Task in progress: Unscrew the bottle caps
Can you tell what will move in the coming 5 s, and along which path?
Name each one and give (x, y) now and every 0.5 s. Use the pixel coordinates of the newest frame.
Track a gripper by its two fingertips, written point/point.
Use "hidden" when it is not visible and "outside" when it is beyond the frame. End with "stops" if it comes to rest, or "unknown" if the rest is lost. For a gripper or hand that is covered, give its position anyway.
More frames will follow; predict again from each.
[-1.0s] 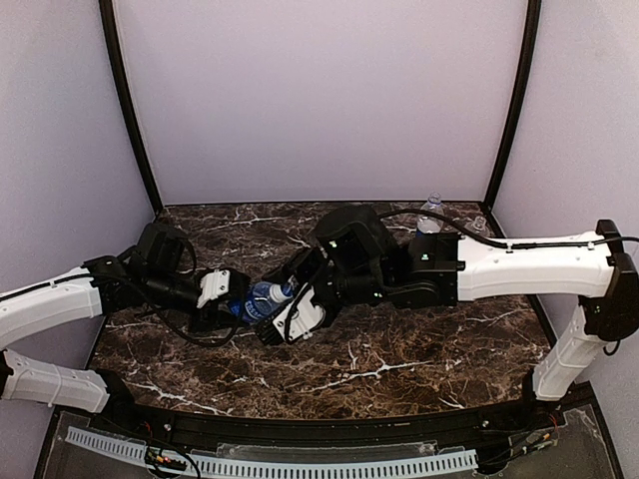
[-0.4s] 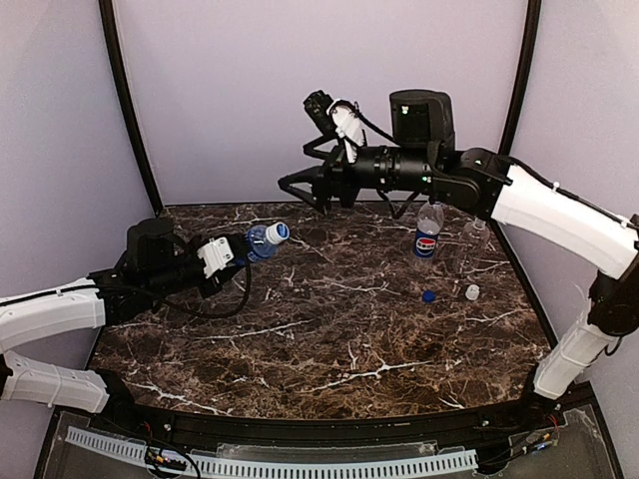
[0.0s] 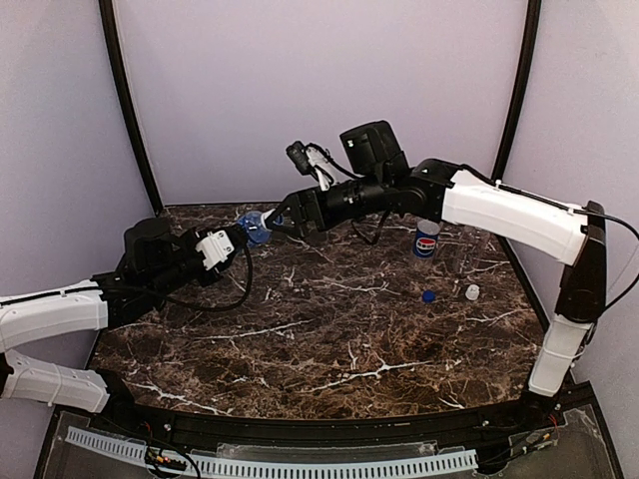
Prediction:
clear water bottle with blue label: (247, 235) (247, 237) (251, 261) (250, 302) (251, 314) (251, 304) (252, 287) (241, 265) (241, 261) (243, 262) (249, 266)
white bottle cap with blue top: (271, 219) (273, 223) (277, 247) (278, 292) (281, 302) (282, 285) (315, 258) (367, 292) (371, 301) stops
robot's left gripper: (231, 231)/(239, 246) (233, 233)/(240, 247) (239, 244)/(245, 258) (252, 315)/(251, 329) (249, 320)/(249, 333) (252, 310)/(252, 322) (249, 287)/(252, 299) (239, 269)/(244, 280) (239, 266)/(245, 276) (241, 268)/(246, 278) (251, 271)/(255, 282)
robot's right gripper: (267, 224)/(294, 214) (266, 223)/(281, 218) (271, 237)/(277, 230) (287, 312)/(279, 298) (287, 302)/(278, 294) (291, 290)/(283, 279) (324, 199)/(328, 186) (364, 294)/(372, 290) (368, 303)/(376, 299) (353, 302)/(381, 285) (292, 238)/(298, 184)

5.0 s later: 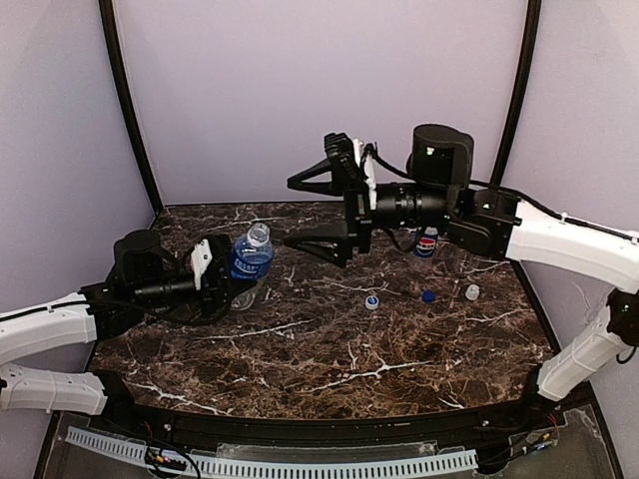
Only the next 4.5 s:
clear water bottle with blue label: (250, 266) (250, 269) (250, 269) (269, 268) (339, 234) (364, 235) (365, 240) stops
robot's left gripper: (251, 271)/(255, 282) (254, 274)/(257, 285) (254, 274)/(257, 285) (245, 256)/(259, 301) (198, 267)/(227, 295) (164, 264)/(198, 281) (164, 264)/(198, 281) (164, 263)/(198, 281) (161, 262)/(195, 279) (155, 263)/(189, 276)
robot's right gripper: (286, 240)/(290, 185) (253, 249)/(254, 226) (248, 244)/(249, 234) (257, 242)/(260, 231) (347, 181)/(357, 178) (360, 208)/(370, 206) (358, 213)/(377, 209) (345, 200)/(377, 191) (429, 142)/(469, 141) (519, 244)/(555, 255)

